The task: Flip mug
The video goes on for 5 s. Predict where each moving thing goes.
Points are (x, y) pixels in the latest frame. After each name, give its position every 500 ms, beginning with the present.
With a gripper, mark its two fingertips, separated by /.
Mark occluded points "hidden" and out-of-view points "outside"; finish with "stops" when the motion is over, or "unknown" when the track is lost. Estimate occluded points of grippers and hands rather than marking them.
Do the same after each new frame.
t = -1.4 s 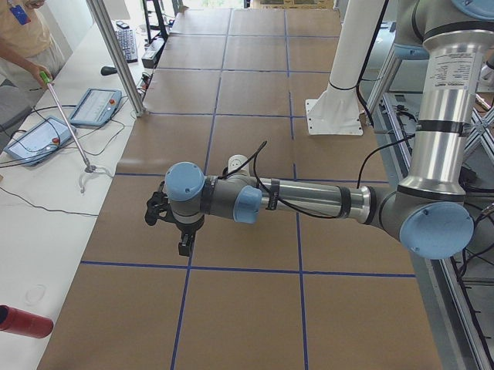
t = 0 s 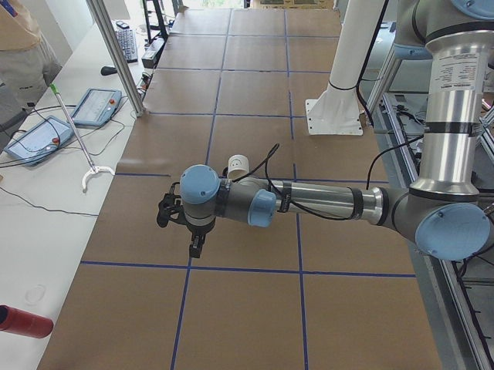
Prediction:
white mug with black handle: (238, 168) (238, 168) (238, 168) (238, 168) (238, 168) (238, 168) (238, 168) (237, 167) (237, 167) (233, 156) (226, 140)
robot's left gripper: (198, 248)/(204, 220) (209, 240)/(211, 214) (221, 226)/(220, 201) (225, 204)/(225, 181) (225, 188)/(224, 166) (232, 174)/(231, 155) (235, 171)/(233, 154) (238, 171)/(235, 153) (237, 171)/(234, 154) (236, 162)/(236, 159) (229, 146)/(229, 145)

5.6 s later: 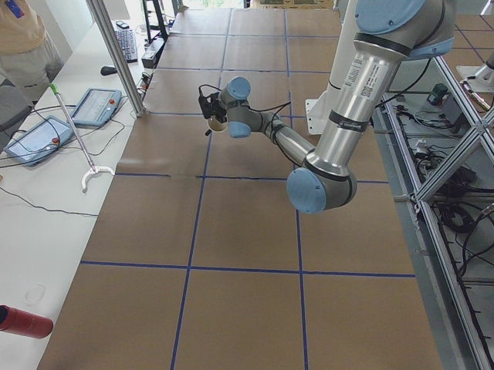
white mug with black handle: (218, 121) (224, 106) (230, 97) (234, 101) (239, 104) stops
robot's left gripper: (214, 116)/(213, 115) (223, 97)/(223, 96) (230, 98)/(230, 97) (235, 101)/(235, 100) (239, 101)/(239, 100) (240, 103)/(240, 101) (239, 104)/(241, 99) (240, 97)/(243, 87) (226, 84)/(229, 74) (200, 100)/(205, 89) (167, 139)/(178, 125)

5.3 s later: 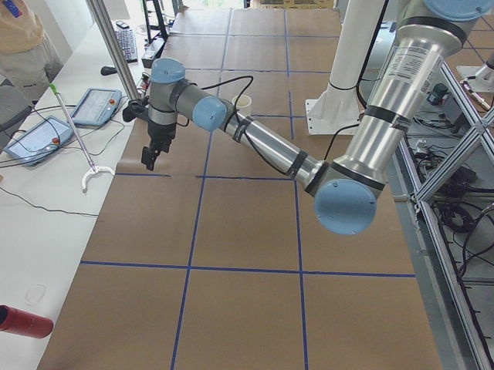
robot's left gripper: (148, 176)/(164, 159) (147, 248)/(166, 223) (156, 271)/(173, 243) (166, 283)/(178, 252) (176, 278)/(185, 247) (177, 276)/(186, 245) (180, 274)/(188, 244) (181, 273)/(189, 244) (186, 274)/(192, 245) (192, 268)/(196, 239) (194, 269)/(198, 240)

